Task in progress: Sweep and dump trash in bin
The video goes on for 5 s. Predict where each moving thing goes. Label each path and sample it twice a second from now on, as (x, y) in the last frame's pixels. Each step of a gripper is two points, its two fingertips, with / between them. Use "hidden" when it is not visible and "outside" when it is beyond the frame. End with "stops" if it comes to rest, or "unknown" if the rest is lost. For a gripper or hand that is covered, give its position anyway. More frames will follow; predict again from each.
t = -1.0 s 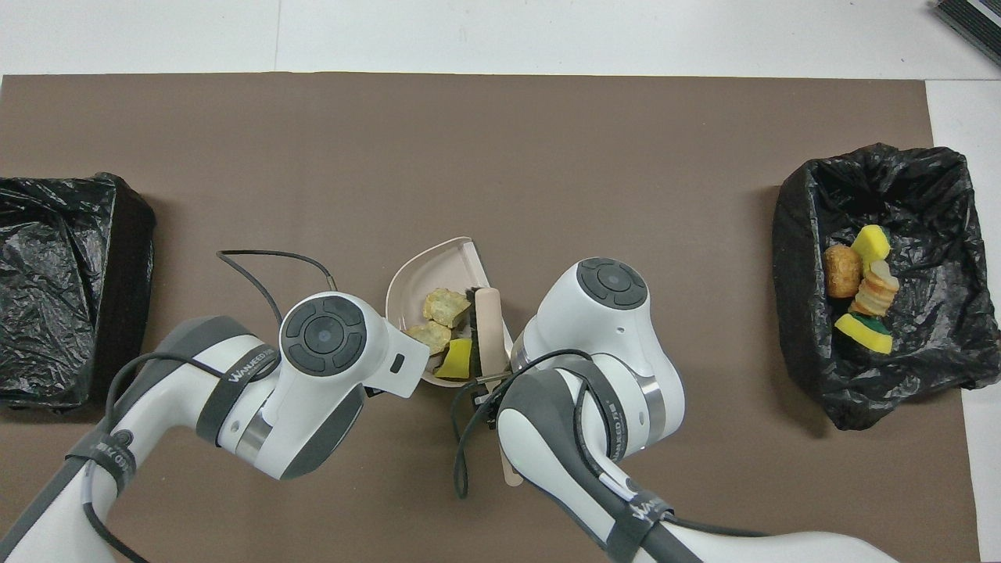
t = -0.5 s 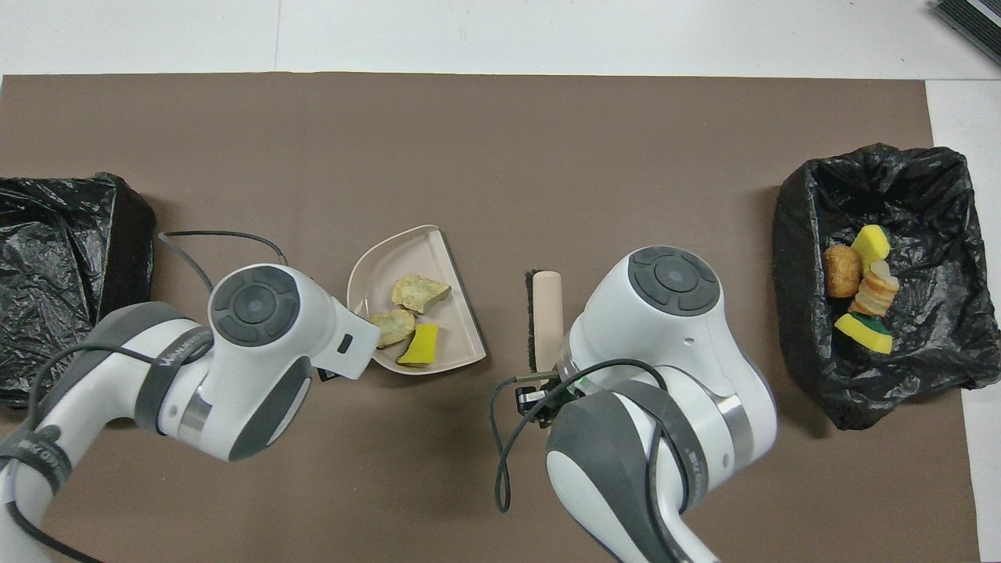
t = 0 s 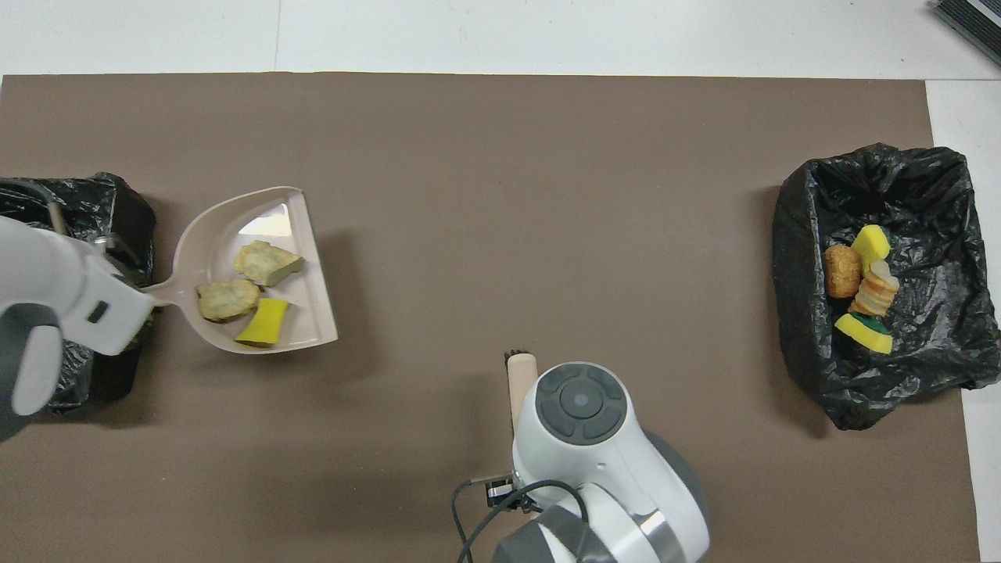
beige dustpan: (244, 275) (45, 254) (7, 303) hidden hidden (23, 255) (123, 238) (288, 216) (434, 215) (479, 216) (508, 223)
beige hand brush: (527, 443) (527, 464) stops
yellow sponge piece: (264, 322) (58, 308) hidden (52, 361) stops
small croissant: (267, 263) (50, 244) hidden (59, 289) (59, 289) (59, 289) hidden hidden (59, 289) stops
small croissant: (228, 299) (21, 284) hidden (5, 349) (11, 358) (17, 366) hidden (17, 366) stops
robot's left gripper: (148, 308)/(142, 286) outside outside outside outside outside (15, 295)/outside (236, 292)/(215, 279) (415, 276)/(393, 271) (493, 274)/(471, 275) (522, 281)/(502, 282)
robot's right gripper: (546, 501)/(527, 503) (543, 515)/(526, 516) (538, 507)/(522, 508) (548, 492)/(496, 495) (576, 394)/(514, 394) (641, 312)/(570, 311) (769, 295)/(684, 283) (977, 316)/(883, 292) (953, 302)/(867, 297) (878, 311)/(794, 309) (909, 283)/(821, 285)

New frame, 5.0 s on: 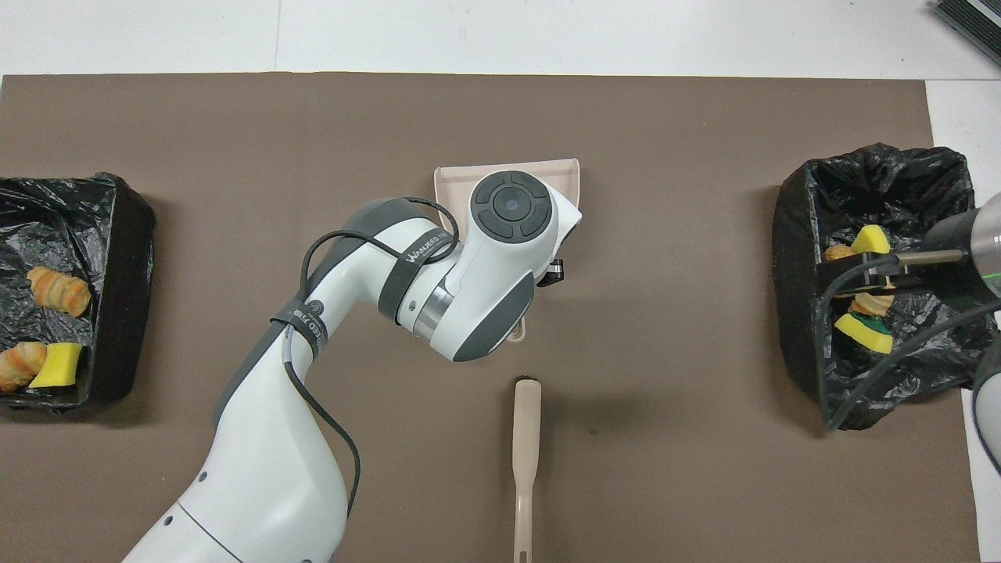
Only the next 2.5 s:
robot's left gripper: (523, 282)/(503, 283) (519, 275)/(488, 275) (459, 248)/(394, 241) (309, 230)/(228, 219) (137, 271)/(41, 252) (111, 281)/(10, 258)
robot's right gripper: (909, 281)/(820, 283) (918, 279)/(827, 281) (929, 277)/(838, 278) (954, 275)/(862, 273) stops

